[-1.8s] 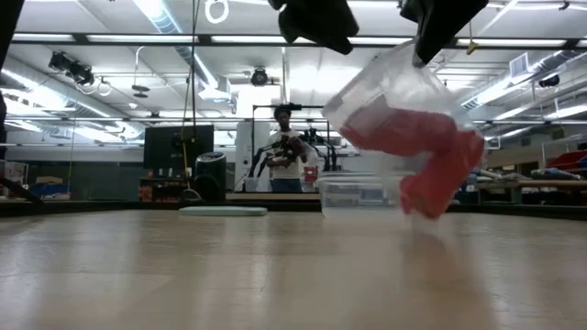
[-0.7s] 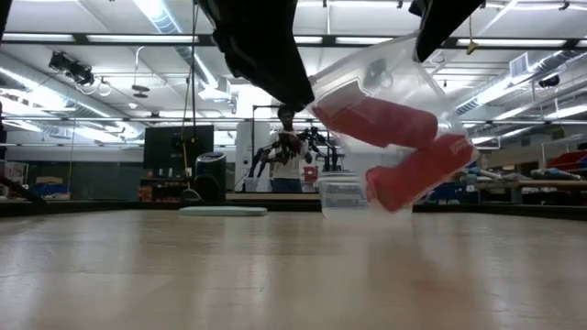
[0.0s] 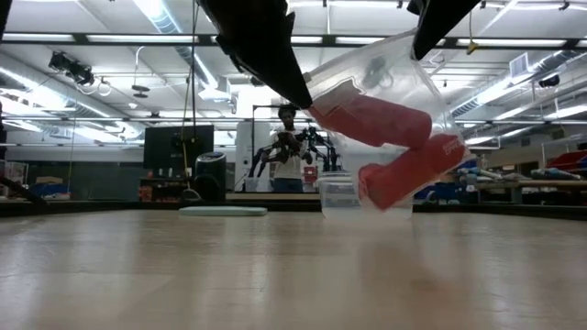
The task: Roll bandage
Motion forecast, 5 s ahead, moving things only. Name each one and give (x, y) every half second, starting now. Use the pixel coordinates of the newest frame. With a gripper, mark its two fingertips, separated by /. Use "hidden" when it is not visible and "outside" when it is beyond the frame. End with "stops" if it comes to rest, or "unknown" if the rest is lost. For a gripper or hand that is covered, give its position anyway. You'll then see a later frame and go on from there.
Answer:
clear zipper bag: (387, 117) (356, 101) (356, 94) (364, 91) (371, 87) (380, 91) (389, 98) (387, 109) (340, 143) (327, 152) (327, 152)
red bandage roll: (411, 171) (353, 171) (350, 166) (361, 158) (372, 151) (379, 152) (386, 154) (382, 164) (340, 199) (329, 208) (329, 208)
pink bandage roll: (371, 120) (336, 104) (335, 97) (344, 93) (353, 88) (362, 88) (370, 90) (368, 98) (321, 136) (308, 146) (308, 146)
robot's left gripper: (308, 105)/(309, 105) (271, 74)/(271, 73) (266, 67)/(266, 67) (286, 58)/(286, 57) (298, 49)/(299, 48) (301, 48)/(302, 47) (310, 41)/(311, 40) (301, 46)/(301, 46) (281, 50)/(281, 49) (259, 22)/(259, 21) outside
robot's right gripper: (414, 59)/(414, 59) (413, 13)/(408, 21) outside/(328, 2) (289, 3)/(291, 18) (295, 25)/(296, 32) (304, 30)/(304, 30) (326, 22)/(326, 22) (336, 22)/(336, 25) (348, 30)/(346, 35) (335, 34)/(330, 50) (338, 31)/(332, 47)

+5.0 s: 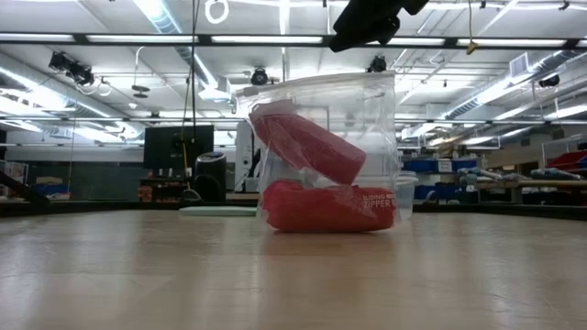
clear zipper bag: (327, 152) (327, 152) (327, 152) (327, 152) (327, 152) (327, 152) (332, 152) (342, 148) (341, 146) (338, 143) (335, 142)
red bandage roll: (329, 208) (329, 208) (329, 208) (329, 208) (329, 208) (329, 208) (333, 208) (341, 207) (336, 205) (327, 201) (316, 196)
pink bandage roll: (308, 146) (308, 146) (308, 146) (309, 146) (309, 146) (310, 147) (317, 146) (323, 146) (324, 142) (324, 135) (323, 132)
robot's left gripper: outside outside (219, 61)/(220, 56) (207, 90)/(210, 79) (229, 120)/(233, 110) (260, 145)/(265, 136) (266, 133)/(271, 124) (274, 122)/(279, 110) (276, 122)/(280, 115) (281, 108)/(283, 104) (287, 87)/(288, 87)
robot's right gripper: (338, 31)/(332, 47) (330, 39)/(328, 50) (329, 38)/(327, 49) (323, 30)/(321, 42) (311, 19)/(309, 34) (314, 25)/(312, 39) (315, 23)/(312, 38) (306, 26)/(303, 44) (304, 46)/(299, 64) (292, 54)/(290, 68) (289, 51)/(289, 63)

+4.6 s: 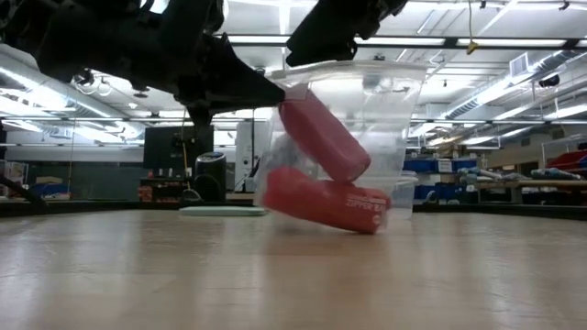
clear zipper bag: (338, 143) (334, 142) (331, 140) (328, 137) (308, 139) (288, 142) (276, 142) (274, 116) (273, 69) (276, 51) (274, 56)
red bandage roll: (326, 201) (314, 195) (302, 189) (294, 184) (273, 182) (251, 180) (240, 179) (239, 158) (239, 110) (243, 89) (235, 95)
pink bandage roll: (324, 134) (322, 132) (321, 130) (318, 127) (302, 135) (285, 142) (276, 142) (275, 111) (278, 61) (286, 38) (281, 45)
robot's left gripper: (283, 101)/(285, 97) (291, 82)/(291, 82) (295, 78)/(295, 78) (295, 78)/(295, 78) (291, 83)/(291, 83) (287, 88)/(287, 88) (284, 89)/(284, 89) (272, 66)/(272, 66) (266, 10)/(266, 10) outside outside
robot's right gripper: (290, 48)/(289, 63) (288, 51)/(288, 63) (289, 59)/(289, 65) (292, 63)/(292, 65) (307, 74)/(306, 75) (315, 74)/(314, 76) (315, 69)/(316, 75) (321, 60)/(322, 66) (339, 55)/(339, 62) (339, 15)/(339, 27) (346, 14)/(344, 27)

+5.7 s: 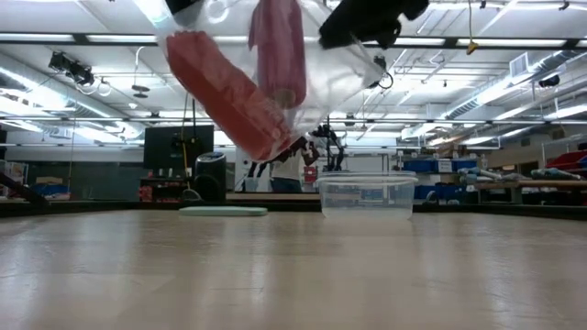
clear zipper bag: (271, 60) (274, 69) (279, 76) (278, 81) (279, 82) (277, 83) (275, 85) (291, 99) (300, 117) (307, 126) (312, 131)
red bandage roll: (228, 95) (235, 100) (245, 110) (241, 112) (243, 117) (241, 116) (240, 116) (245, 144) (254, 160) (261, 169) (266, 174)
pink bandage roll: (280, 50) (283, 55) (287, 62) (285, 63) (286, 67) (285, 68) (285, 69) (285, 88) (294, 105) (301, 114) (305, 117)
robot's left gripper: outside outside outside outside outside outside outside (269, 25)/(269, 25) (281, 52)/(281, 52) (284, 44)/(284, 44) (283, 47)/(283, 47)
robot's right gripper: (323, 36)/(322, 45) (320, 52)/(321, 59) (321, 51)/(322, 58) (331, 48)/(332, 55) (326, 33)/(327, 44) (326, 34)/(327, 45) (325, 35)/(326, 46) (313, 3)/(315, 17) (293, 31)/(296, 41) (285, 37)/(287, 44) (289, 43)/(289, 44)

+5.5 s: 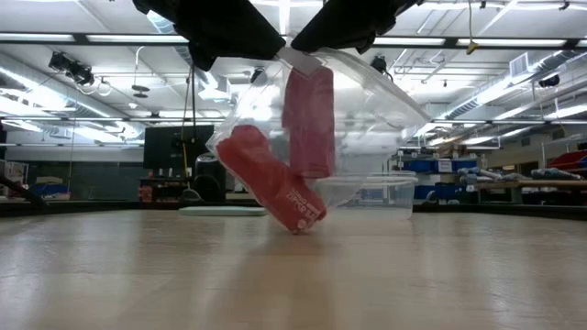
clear zipper bag: (316, 135) (323, 131) (324, 138) (335, 137) (351, 131) (364, 128) (369, 129) (374, 131) (374, 132) (377, 130) (368, 129)
red bandage roll: (271, 179) (281, 181) (282, 182) (291, 182) (312, 182) (330, 183) (336, 186) (343, 190) (345, 191) (347, 190) (336, 187)
pink bandage roll: (310, 121) (316, 118) (317, 121) (324, 123) (341, 118) (355, 114) (359, 117) (363, 120) (364, 121) (366, 120) (357, 120)
robot's left gripper: (281, 55)/(284, 46) (288, 45)/(292, 34) (302, 53)/(302, 53) (301, 56)/(301, 56) (306, 33)/(306, 33) (306, 33)/(308, 27) (303, 36)/(306, 30) (291, 19)/(292, 11) (292, 18)/(294, 10) (289, 31)/(291, 25) (303, 50)/(305, 43)
robot's right gripper: (295, 48)/(295, 49) (293, 42)/(293, 44) (299, 53)/(299, 55) (310, 53)/(310, 55) (320, 43)/(320, 45) (317, 36)/(317, 39) (321, 42)/(320, 45) (321, 45)/(321, 47) (321, 47)/(321, 49) (323, 44)/(322, 47) (315, 39)/(315, 41)

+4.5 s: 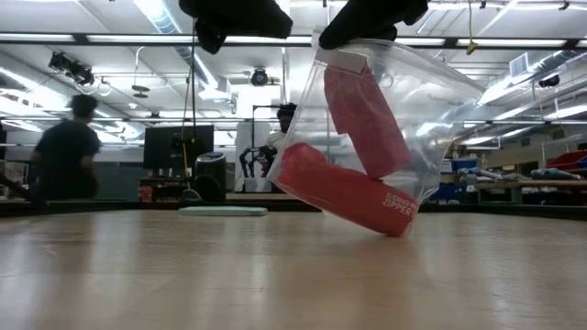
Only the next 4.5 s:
clear zipper bag: (377, 130) (368, 129) (359, 129) (362, 129) (367, 130) (363, 129) (345, 125) (328, 119) (310, 111) (292, 102)
red bandage roll: (347, 190) (336, 187) (325, 185) (328, 185) (335, 187) (330, 184) (305, 174) (284, 163) (266, 149) (248, 135)
pink bandage roll: (366, 120) (357, 120) (348, 119) (350, 119) (354, 119) (349, 118) (331, 115) (315, 110) (302, 100) (289, 90)
robot's left gripper: (289, 31)/(291, 25) (303, 50)/(305, 43) (314, 43)/(316, 35) (293, 77)/(294, 71) (300, 71)/(305, 57) (307, 62)/(315, 37) (307, 61)/(312, 51) (310, 53)/(310, 53) (309, 55)/(309, 55) (293, 31)/(293, 31)
robot's right gripper: (323, 44)/(322, 47) (315, 39)/(315, 41) (310, 36)/(310, 39) (314, 39)/(313, 41) (319, 45)/(319, 47) (309, 34)/(309, 36) (308, 31)/(308, 34) (308, 32)/(308, 37) (313, 37)/(313, 38) (318, 42)/(318, 44)

